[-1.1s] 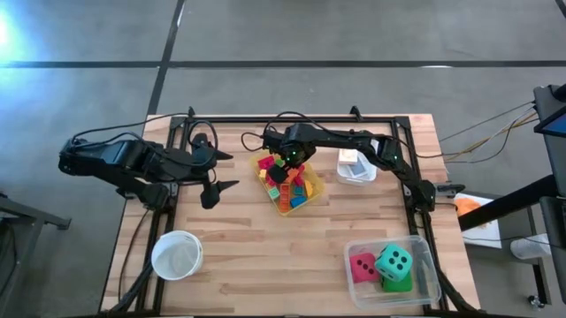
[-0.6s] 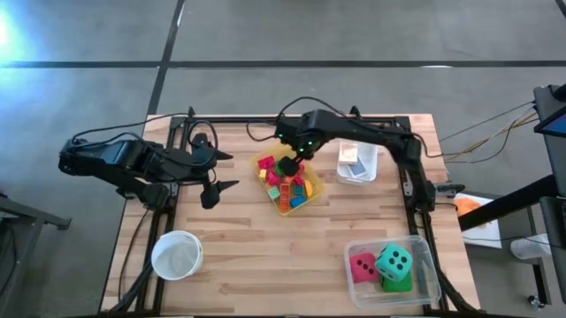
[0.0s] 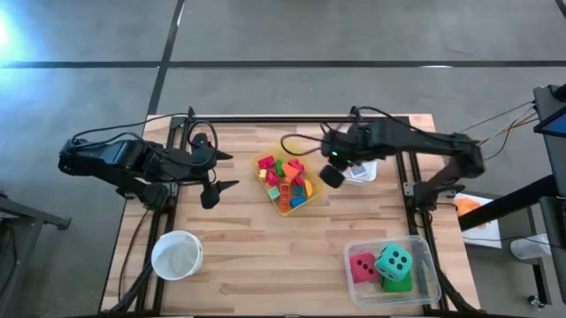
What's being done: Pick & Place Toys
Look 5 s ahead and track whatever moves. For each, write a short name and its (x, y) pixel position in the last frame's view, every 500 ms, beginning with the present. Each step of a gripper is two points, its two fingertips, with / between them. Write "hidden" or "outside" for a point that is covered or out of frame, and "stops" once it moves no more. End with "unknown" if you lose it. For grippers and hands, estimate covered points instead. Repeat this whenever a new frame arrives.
robot's left gripper: (233, 158)/(239, 181) (232, 158)/(238, 180) (233, 164)/(236, 186) (229, 174)/(227, 195) (232, 181)/(230, 202) (232, 185)/(230, 205) (233, 186)/(231, 207) (232, 194)/(231, 214) stops
robot's right gripper: (329, 160)/(332, 157) (354, 163)/(356, 159) (353, 186)/(353, 178) (359, 196)/(356, 183) (362, 197)/(359, 184) (366, 199)/(363, 186) (360, 202)/(357, 189) stops

